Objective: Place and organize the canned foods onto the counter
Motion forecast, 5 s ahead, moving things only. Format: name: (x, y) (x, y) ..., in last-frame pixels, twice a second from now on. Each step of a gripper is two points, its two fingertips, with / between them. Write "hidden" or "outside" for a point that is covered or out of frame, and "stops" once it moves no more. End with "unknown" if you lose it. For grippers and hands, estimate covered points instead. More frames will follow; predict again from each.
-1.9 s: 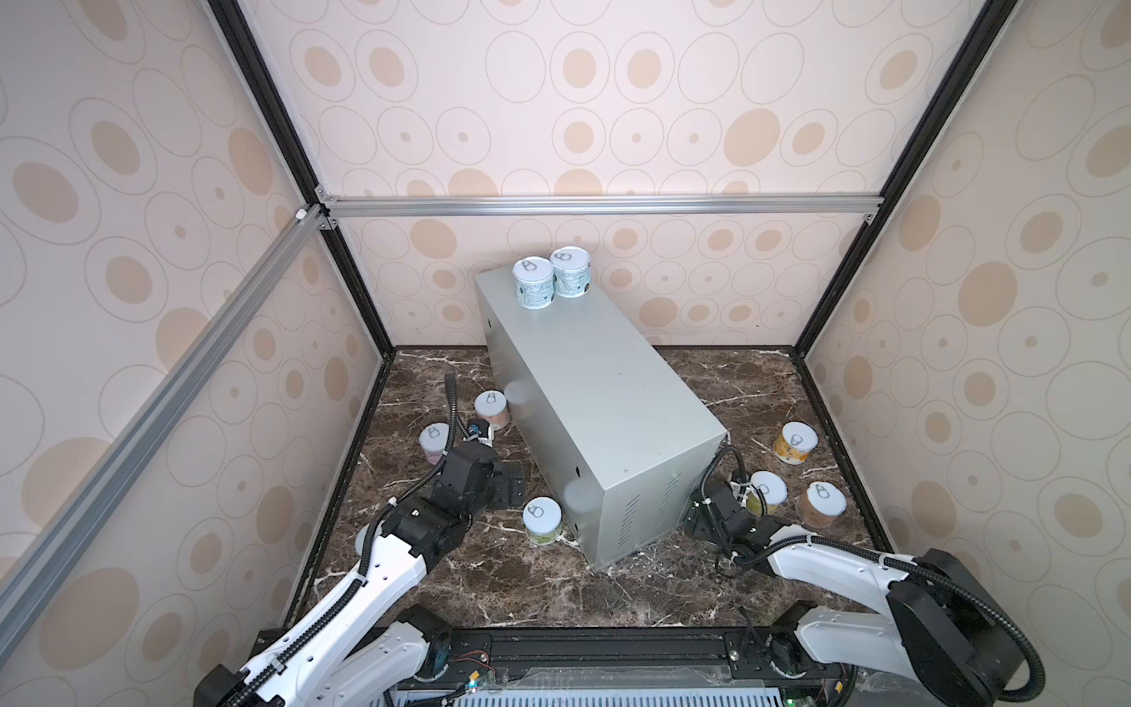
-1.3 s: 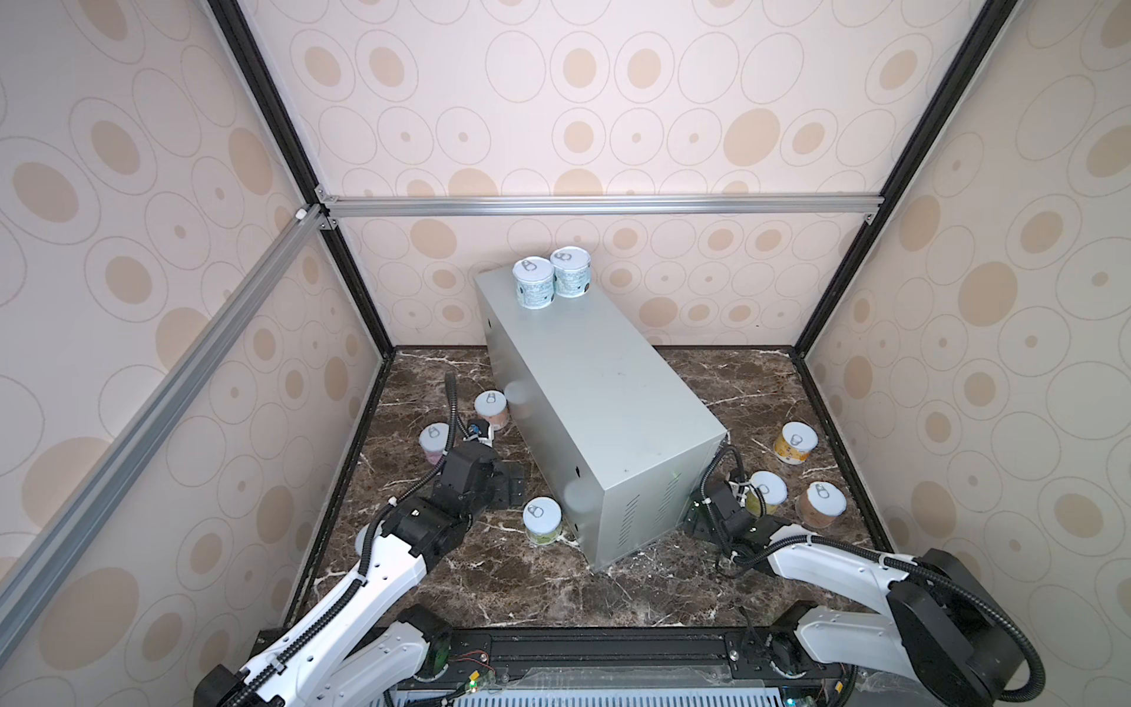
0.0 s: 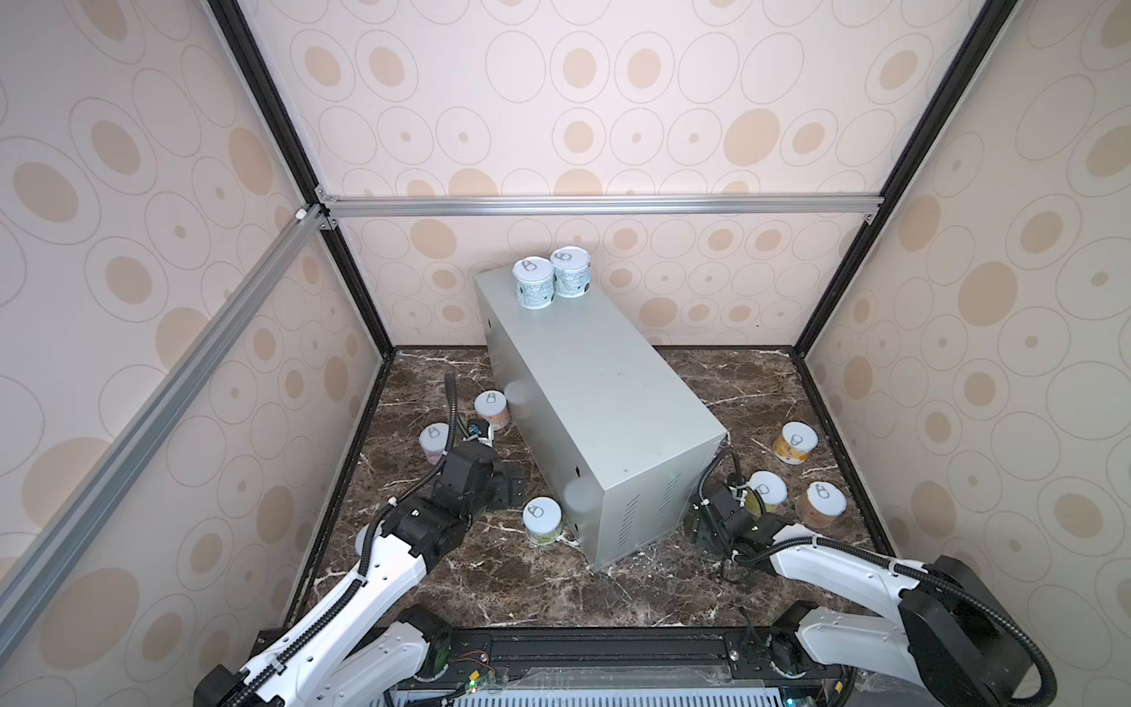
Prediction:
green-label can: hidden hidden (739, 504) (747, 472) (755, 440) (728, 404) (692, 367) (656, 331) (636, 325) (621, 327) (606, 328)
robot's left gripper: (473, 469)/(522, 471) (471, 468)/(520, 470) (473, 452)/(523, 454) (473, 443)/(524, 446) (476, 446)/(527, 450) (480, 448)/(530, 454) (482, 454)/(531, 459) (481, 456)/(530, 460) stops
robot's right gripper: (699, 524)/(733, 533) (703, 523)/(739, 531) (716, 515)/(754, 520) (734, 505)/(774, 507) (735, 459)/(778, 456) (725, 408)/(769, 403) (668, 351)/(709, 344) (640, 344)/(677, 334) (605, 352)/(638, 341) (581, 347)/(619, 331) (579, 352)/(621, 333)

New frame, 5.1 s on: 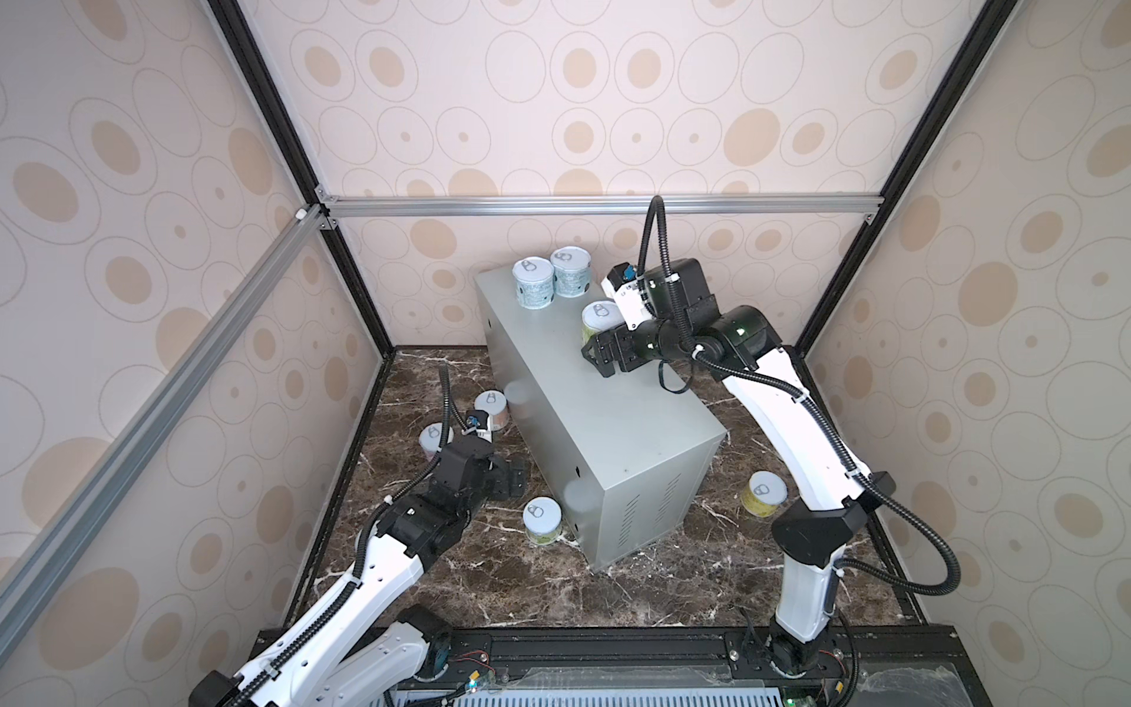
green-label can: (603, 329) (604, 329) (604, 328) (600, 323) (595, 314) (590, 304) stops
robot's left gripper: (473, 457)/(523, 460) (472, 457)/(522, 460) (472, 457)/(522, 460) (473, 457)/(522, 460) (475, 458)/(524, 462) (477, 459)/(526, 463) (478, 460)/(526, 463) (483, 465)/(530, 469) (502, 477)/(548, 483) (517, 519)/(562, 524) (520, 523)/(565, 526)
robot's right gripper: (583, 353)/(625, 333) (613, 362)/(640, 351) (607, 359)/(630, 352) (595, 346)/(616, 342) (593, 333)/(614, 330) (597, 322)/(619, 320) (598, 316)/(619, 315) (617, 319)/(650, 316) (665, 358)/(714, 353) (691, 415)/(736, 412) (701, 426)/(744, 422)

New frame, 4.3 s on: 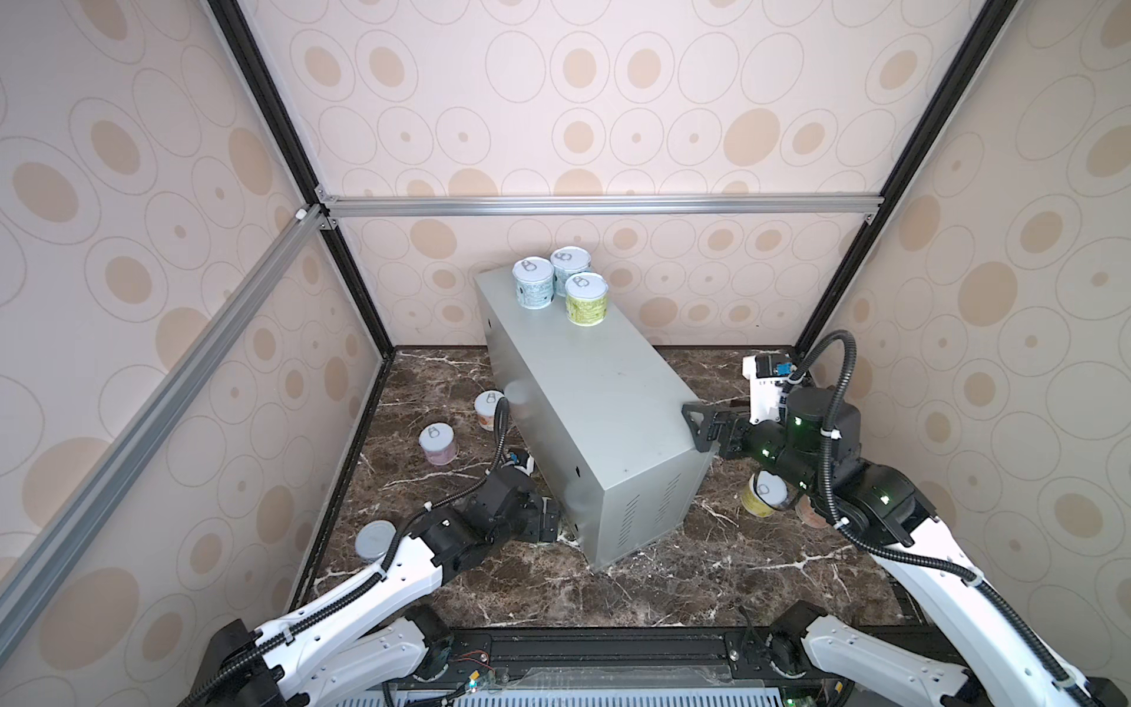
green-label can: (543, 520) (543, 520) (543, 520) hidden hidden hidden hidden hidden (514, 475) (510, 439) hidden
robot's left gripper: (515, 506)/(560, 512) (516, 525)/(561, 529) (522, 523)/(567, 523) (508, 523)/(552, 515) (491, 529)/(535, 521) (489, 527)/(530, 519) (489, 523)/(526, 516) (493, 525)/(528, 519) (493, 491)/(530, 486) (482, 451)/(525, 451) (495, 387)/(543, 391)
robot's right gripper: (685, 408)/(731, 405) (699, 424)/(742, 421) (707, 432)/(750, 429) (707, 432)/(748, 432) (710, 434)/(751, 437) (720, 445)/(764, 450) (729, 446)/(777, 450) (736, 457)/(788, 461) (744, 457)/(796, 460) (735, 462)/(788, 463) (733, 473)/(785, 471)

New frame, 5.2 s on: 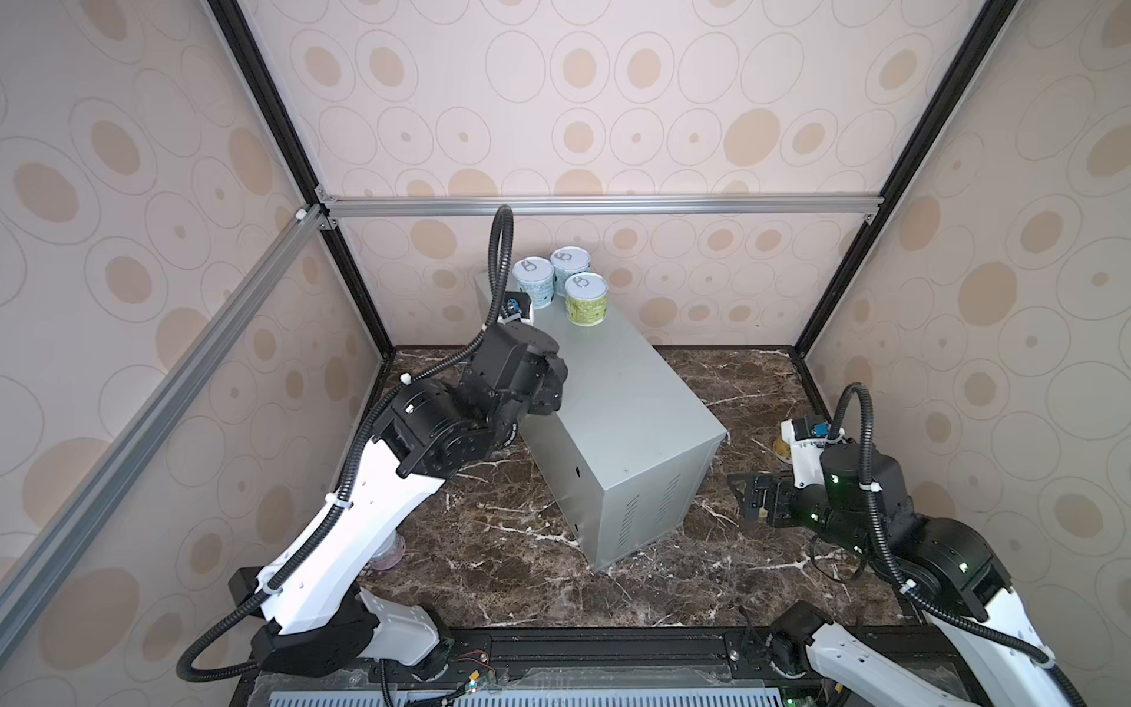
robot's left gripper: (503, 361)/(551, 366) (525, 329)/(570, 334) (523, 319)/(565, 323) (524, 313)/(565, 315) (521, 305)/(567, 307) (510, 294)/(560, 295) (480, 307)/(519, 306) (482, 341)/(513, 341) (492, 335)/(521, 334) (502, 332)/(529, 331) (508, 332)/(535, 331)
robot's right gripper: (729, 478)/(780, 476) (730, 486)/(779, 482) (730, 490)/(778, 486) (731, 495)/(779, 489) (731, 495)/(780, 491) (735, 491)/(784, 488) (747, 473)/(797, 470) (725, 432)/(775, 428) (675, 374)/(724, 370) (650, 339)/(694, 340) (621, 318)/(662, 317)

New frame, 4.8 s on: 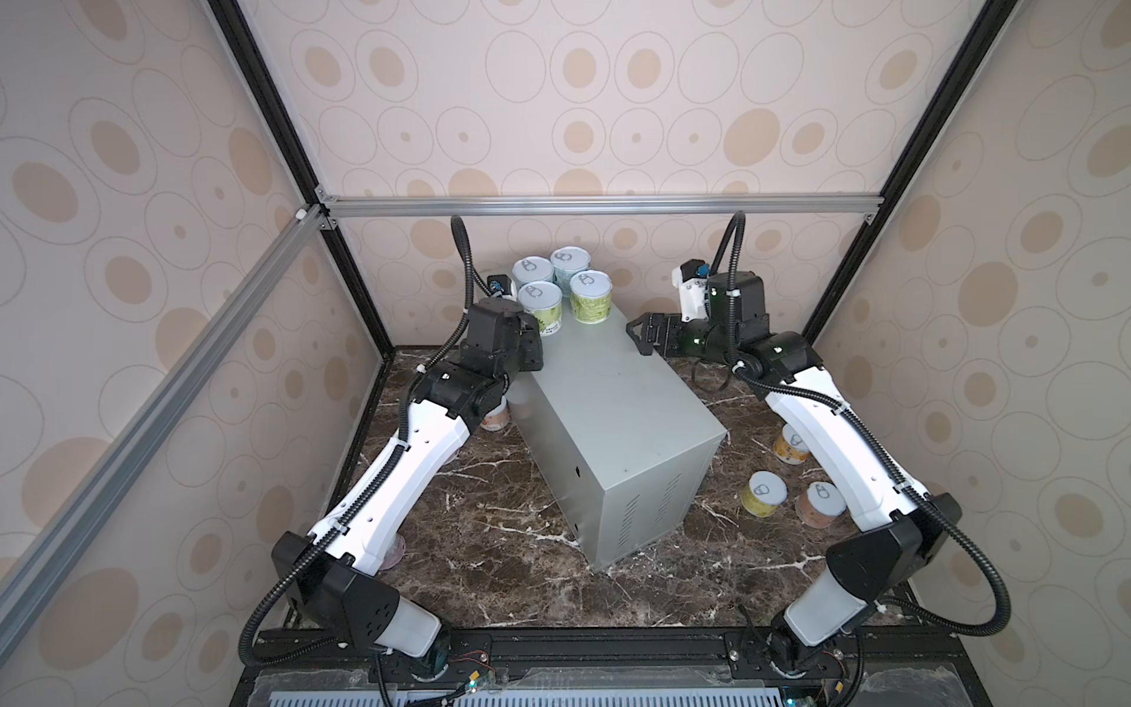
robot's left gripper: (507, 332)/(534, 331) (509, 332)/(535, 331) (511, 332)/(537, 331) (521, 328)/(547, 327) (501, 324)/(538, 322) (451, 360)/(509, 355) (427, 433)/(481, 421) (426, 479)/(476, 461) (419, 484)/(463, 461) (418, 485)/(458, 461) (415, 472)/(453, 447)
robot's right gripper: (628, 327)/(669, 326) (614, 308)/(655, 306) (611, 302)/(652, 299) (605, 309)/(643, 303) (638, 306)/(681, 304) (688, 337)/(736, 337) (726, 415)/(775, 420) (718, 480)/(762, 490) (706, 494)/(746, 506) stops

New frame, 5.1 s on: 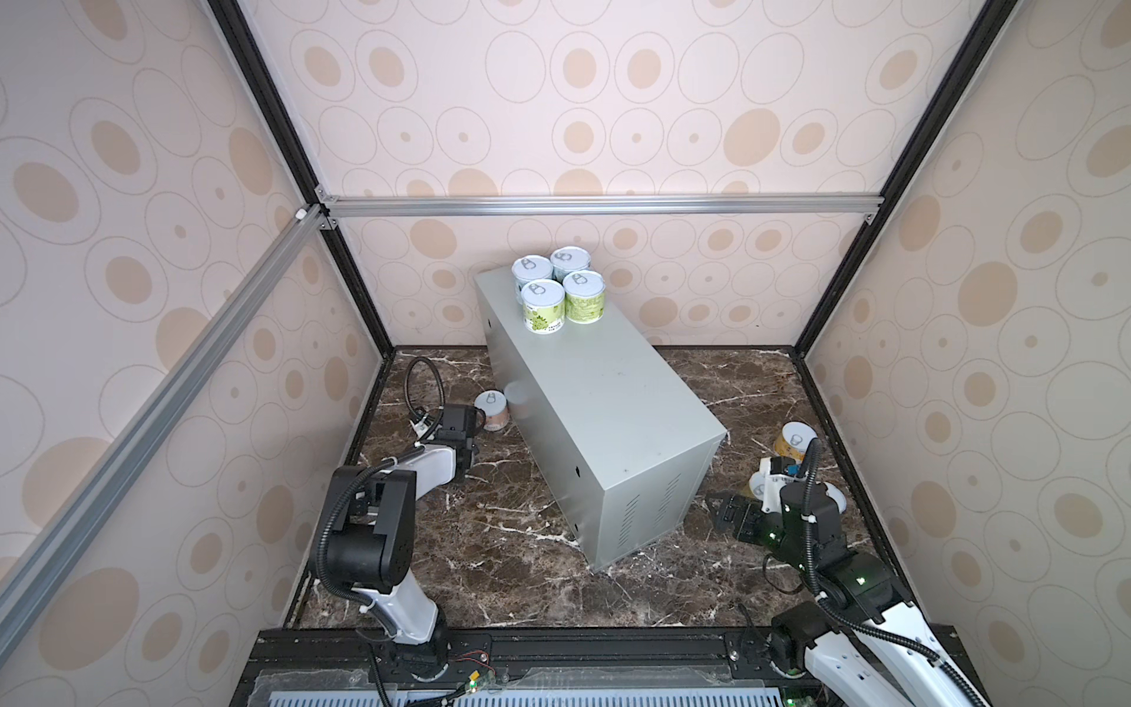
pink-label can: hidden hidden (438, 444) (438, 444) hidden hidden hidden (436, 371) hidden hidden hidden
robot's left gripper: (417, 469)/(453, 445) (420, 452)/(456, 430) (416, 448)/(451, 427) (420, 446)/(448, 430) (420, 447)/(448, 431) (416, 427)/(446, 410) (409, 408)/(444, 392) (441, 361)/(481, 352) (505, 332)/(549, 334) (530, 334)/(574, 341) (541, 332)/(583, 341)

